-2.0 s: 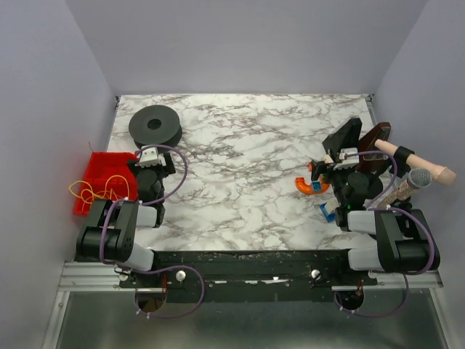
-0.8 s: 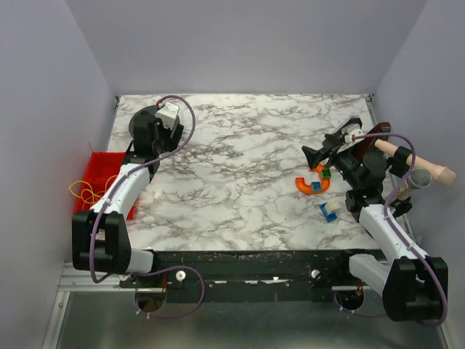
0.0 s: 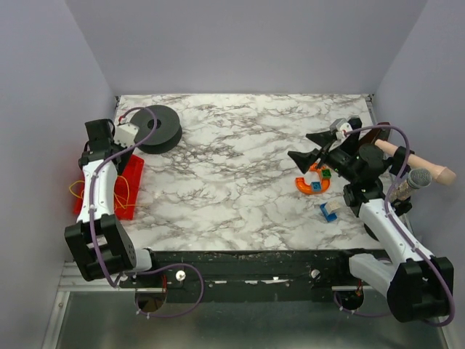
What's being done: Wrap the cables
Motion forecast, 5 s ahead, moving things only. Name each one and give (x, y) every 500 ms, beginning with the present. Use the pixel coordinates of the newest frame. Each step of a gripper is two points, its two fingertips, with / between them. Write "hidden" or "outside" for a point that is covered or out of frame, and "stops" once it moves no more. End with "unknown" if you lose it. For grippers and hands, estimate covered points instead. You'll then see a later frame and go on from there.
yellow cable: (100, 190) (100, 190) (100, 189) (101, 185) (105, 147) (140, 82) (184, 124) (221, 155) (233, 150) (241, 131) (254, 119)
robot's left gripper: (104, 161)/(119, 168) (109, 170)/(117, 175) (113, 175)/(118, 179) (112, 170)/(112, 170) (79, 104)/(79, 104) (122, 45)/(122, 45) (217, 121)/(217, 121) (222, 129)/(222, 129) (215, 126)/(233, 145) (204, 138)/(221, 155) (220, 149)/(234, 165)
robot's right gripper: (289, 152)/(306, 135) (284, 157)/(300, 138) (282, 158)/(298, 139) (282, 158)/(299, 139) (282, 147)/(296, 125) (277, 144)/(286, 109) (244, 131)/(259, 109) (231, 136)/(238, 123) (234, 123)/(234, 123) (244, 96)/(244, 96) (257, 76)/(257, 76)

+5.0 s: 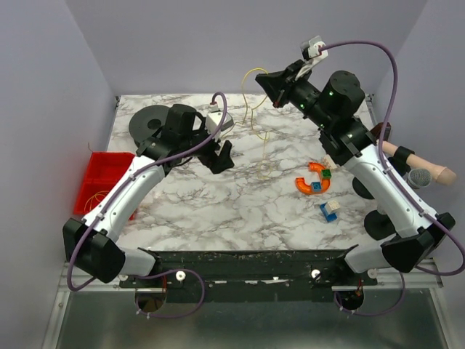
yellow cable: (254, 118) (254, 114) (257, 118) (257, 114) (263, 124) (264, 151) (266, 171) (270, 184) stops
robot's left gripper: (220, 149)/(234, 165) (223, 146)/(237, 159) (228, 150)/(242, 166) (234, 156)/(240, 163) (229, 154)/(229, 154) (218, 138)/(218, 138) (208, 151)/(208, 151) (214, 164)/(214, 164) (218, 161)/(218, 161) (209, 132)/(215, 164) (157, 119)/(175, 135)
robot's right gripper: (258, 76)/(258, 76) (262, 71)/(262, 71) (264, 69)/(264, 69) (264, 70)/(264, 70) (277, 83)/(277, 83) (285, 124)/(306, 122) (257, 152)/(264, 127) (238, 165)/(231, 145) (222, 164)/(220, 159) (229, 149)/(229, 149) (255, 146)/(255, 146)

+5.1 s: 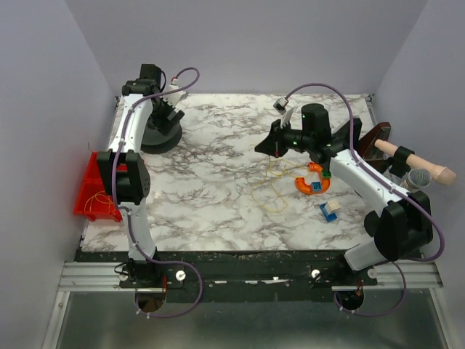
dark gray spool: (155, 129) (155, 129) (154, 129) (162, 141) (176, 154) (201, 162) (217, 164) (222, 167) (221, 167) (216, 164) (216, 165)
robot's left gripper: (150, 122)/(168, 136) (155, 122)/(174, 133) (158, 124)/(177, 132) (162, 139)/(180, 145) (179, 159)/(195, 167) (205, 163)/(217, 168) (225, 158)/(228, 152) (223, 162)/(222, 151) (221, 161)/(221, 151) (217, 160)/(217, 151) (215, 161)/(216, 151)
robot's right gripper: (256, 148)/(256, 148) (259, 153)/(259, 153) (259, 154)/(259, 154) (260, 153)/(260, 153) (264, 153)/(264, 153) (267, 154)/(267, 154) (267, 155)/(267, 155) (269, 154)/(269, 154) stops

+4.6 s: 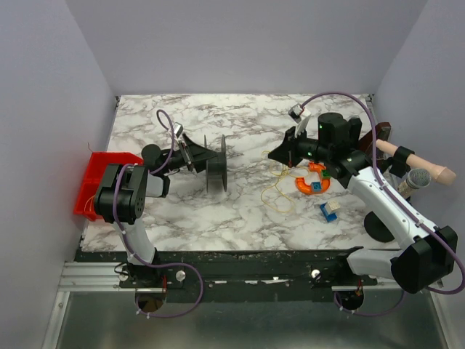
yellow cable: (280, 185) (280, 184) (280, 183) (281, 182) (281, 181) (282, 178) (282, 177) (282, 176) (282, 178) (283, 175) (281, 171)
dark gray spool: (216, 164) (216, 165) (216, 165) (216, 162) (217, 158) (218, 154) (219, 149) (222, 147) (227, 152) (232, 172) (233, 173)
robot's left gripper: (217, 160)/(216, 151) (215, 160)/(216, 151) (212, 161)/(215, 151) (208, 157)/(215, 149) (201, 154)/(214, 150) (198, 150)/(215, 151) (199, 143)/(218, 148) (205, 144)/(212, 147) (210, 144)/(210, 144) (214, 167)/(214, 167) (214, 166)/(217, 170)
robot's right gripper: (269, 155)/(269, 155) (269, 152)/(269, 152) (269, 152)/(269, 152) (269, 153)/(269, 153) (269, 153)/(269, 153) (268, 144)/(268, 144) (267, 139)/(267, 139) (267, 142)/(267, 142) (268, 144)/(268, 144) (274, 139)/(274, 139) (261, 130)/(261, 130)

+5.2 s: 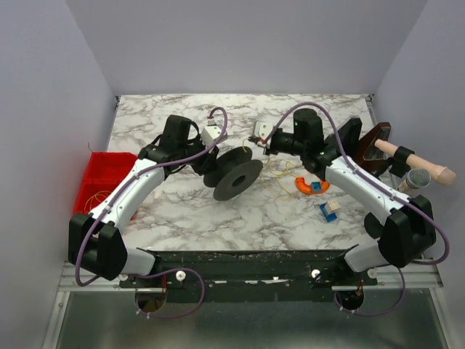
yellow cable: (280, 172) (275, 176) (272, 180) (272, 180) (267, 184) (263, 183) (261, 182) (264, 181) stops
dark gray spool: (233, 173) (233, 173) (233, 173) (232, 174) (223, 176) (211, 179) (206, 180) (216, 182) (226, 185) (227, 189) (228, 189)
robot's left gripper: (216, 164)/(220, 169) (219, 159)/(228, 170) (220, 151)/(230, 162) (222, 153)/(229, 160) (221, 156)/(229, 164) (223, 159)/(229, 166) (211, 161)/(218, 169) (217, 164)/(217, 164) (235, 164)/(236, 166) (228, 154)/(234, 166) (213, 163)/(220, 176)
robot's right gripper: (248, 139)/(248, 139) (235, 143)/(235, 143) (229, 148)/(229, 148) (228, 148)/(228, 148) (233, 157)/(233, 157) (228, 153)/(228, 153) (225, 158)/(225, 158) (228, 155)/(228, 155) (236, 156)/(236, 156) (238, 162)/(238, 162) (230, 162)/(230, 162)

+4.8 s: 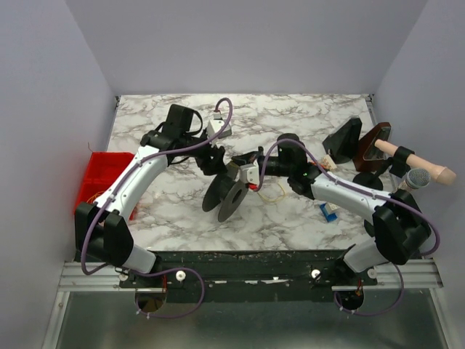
dark gray spool: (227, 191) (231, 187) (236, 182) (240, 175) (241, 169) (238, 168) (237, 167) (236, 167) (237, 169) (239, 172) (236, 173)
robot's left gripper: (221, 157)/(228, 171) (213, 172)/(214, 173) (228, 163)/(228, 163) (235, 155)/(235, 155) (245, 147)/(245, 147) (244, 147)/(244, 147) (245, 149)/(245, 149) (239, 142)/(239, 142) (237, 151)/(237, 151) (243, 153)/(243, 153) (242, 154)/(242, 155)
robot's right gripper: (231, 159)/(231, 159) (229, 166)/(229, 166) (227, 158)/(227, 158) (231, 153)/(231, 153) (247, 149)/(247, 149) (247, 154)/(247, 154) (245, 152)/(245, 152) (244, 149)/(244, 149) (244, 152)/(244, 152) (243, 155)/(243, 155) (241, 160)/(241, 160)

